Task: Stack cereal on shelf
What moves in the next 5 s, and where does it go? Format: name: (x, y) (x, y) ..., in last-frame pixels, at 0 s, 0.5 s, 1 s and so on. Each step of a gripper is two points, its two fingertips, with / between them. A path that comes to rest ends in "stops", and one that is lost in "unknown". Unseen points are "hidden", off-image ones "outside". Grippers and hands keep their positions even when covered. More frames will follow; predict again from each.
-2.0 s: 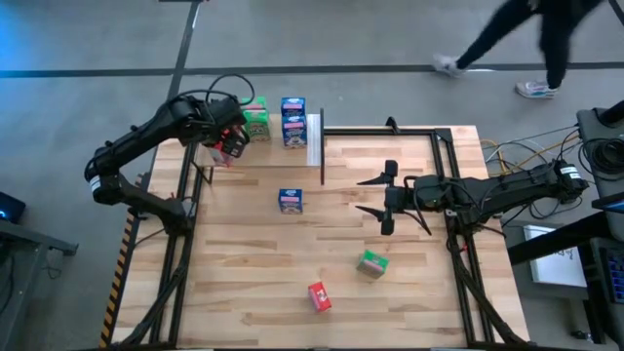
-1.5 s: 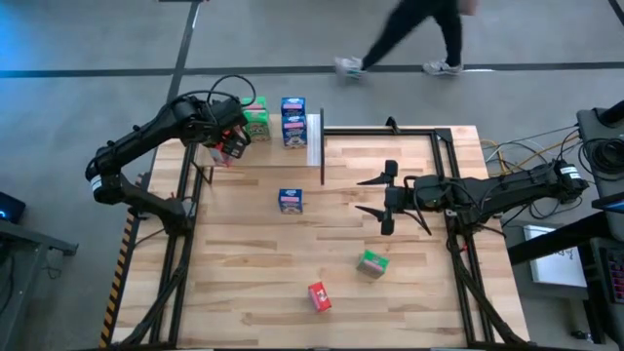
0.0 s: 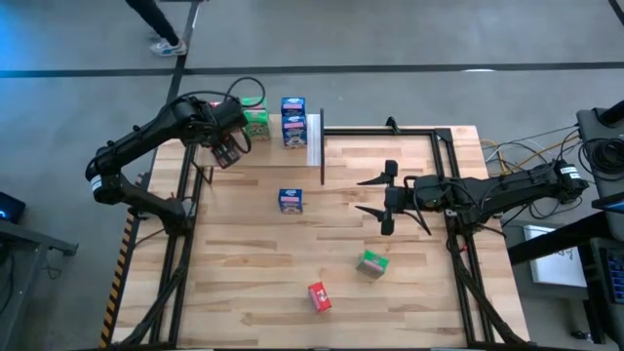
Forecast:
robot's left gripper: (216, 132)/(223, 143) (224, 130)/(227, 142) (224, 126)/(225, 138) (221, 124)/(221, 136) (219, 120)/(219, 133) (221, 118)/(222, 130) (221, 117)/(222, 131) (223, 122)/(226, 136) (232, 119)/(237, 123) (237, 127)/(237, 128) (235, 129)/(235, 129)

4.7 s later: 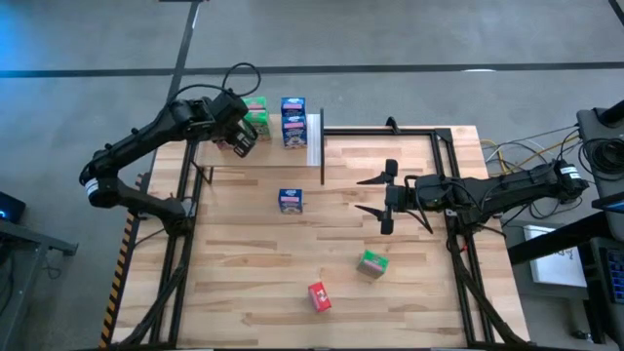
robot's left gripper: (236, 128)/(236, 128) (233, 131)/(233, 132) (235, 130)/(235, 130) (208, 115)/(209, 115) (191, 118)/(191, 118) (199, 122)/(199, 122) (202, 124)/(202, 124) stops

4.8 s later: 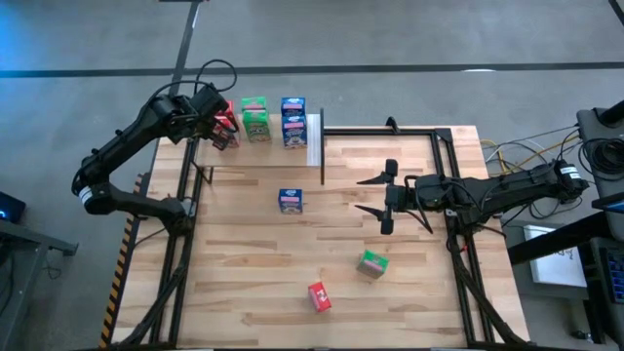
robot's left gripper: (207, 124)/(207, 124) (206, 124)/(206, 124) (227, 132)/(227, 132) (255, 168)/(255, 168) (244, 170)/(244, 170) (226, 163)/(226, 163) stops
robot's right gripper: (354, 205)/(356, 185) (354, 205)/(356, 185) (354, 204)/(356, 184) (352, 196)/(356, 179) (336, 184)/(340, 170) (311, 187)/(316, 171) (300, 195)/(303, 177) (296, 204)/(298, 187) (292, 205)/(294, 189) stops

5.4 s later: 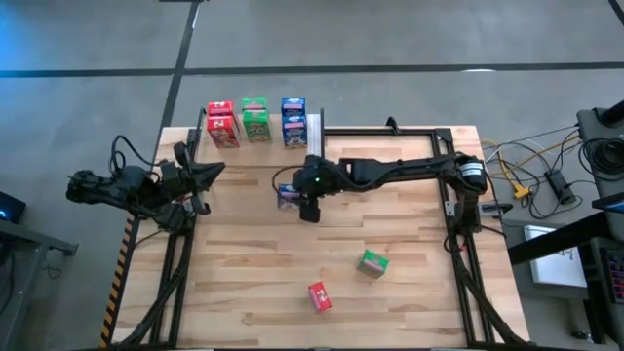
blue cereal box: (290, 197) (287, 176) (290, 166) (293, 155) (294, 149) stops
robot's right gripper: (291, 198)/(292, 187) (290, 178)/(291, 166) (296, 153)/(297, 142) (299, 153)/(301, 142) (296, 153)/(297, 142) (297, 152)/(298, 141) (297, 152)/(299, 141) (297, 154)/(299, 140) (297, 152)/(298, 138) (299, 149)/(301, 135) (313, 156)/(314, 146)

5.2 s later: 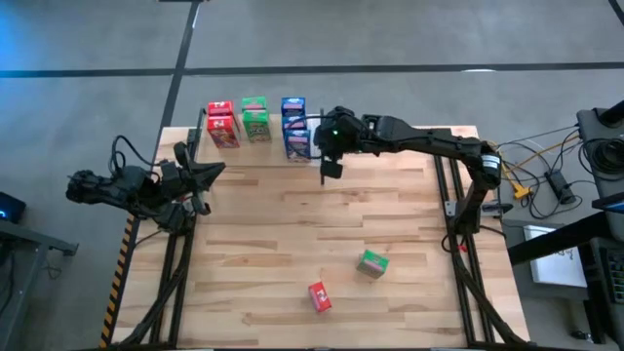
robot's left gripper: (225, 164)/(225, 164) (225, 164)/(225, 164) (225, 164)/(225, 164) (225, 164)/(225, 164) (234, 170)/(234, 170) (261, 174)/(261, 174) (272, 159)/(272, 159) (279, 150)/(279, 150) stops
robot's right gripper: (319, 146)/(320, 143) (312, 145)/(312, 145) (308, 145)/(308, 144) (310, 145)/(310, 144) (316, 169)/(316, 169) (321, 171)/(321, 171) (323, 169)/(323, 169) stops

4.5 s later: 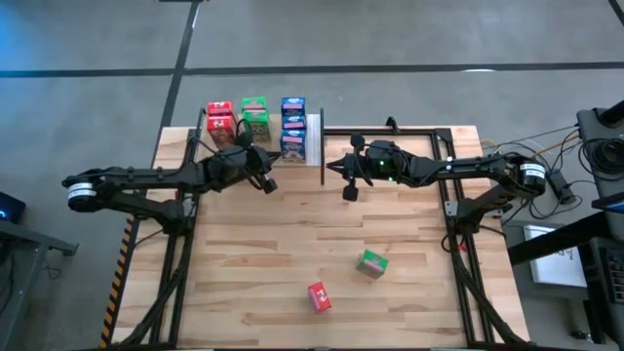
robot's left gripper: (281, 154)/(281, 154) (281, 152)/(281, 152) (282, 154)/(282, 154) (282, 155)/(282, 155) (276, 163)/(276, 163) (283, 209)/(283, 209) (292, 226)/(292, 226) (306, 242)/(306, 243) (318, 253)/(314, 269) (319, 271)/(310, 290) (322, 281)/(311, 298)
robot's right gripper: (326, 166)/(326, 165) (326, 166)/(326, 165) (326, 166)/(326, 165) (326, 166)/(326, 165) (326, 168)/(326, 168) (332, 181)/(332, 181) (351, 193)/(351, 193) (361, 193)/(361, 192) stops

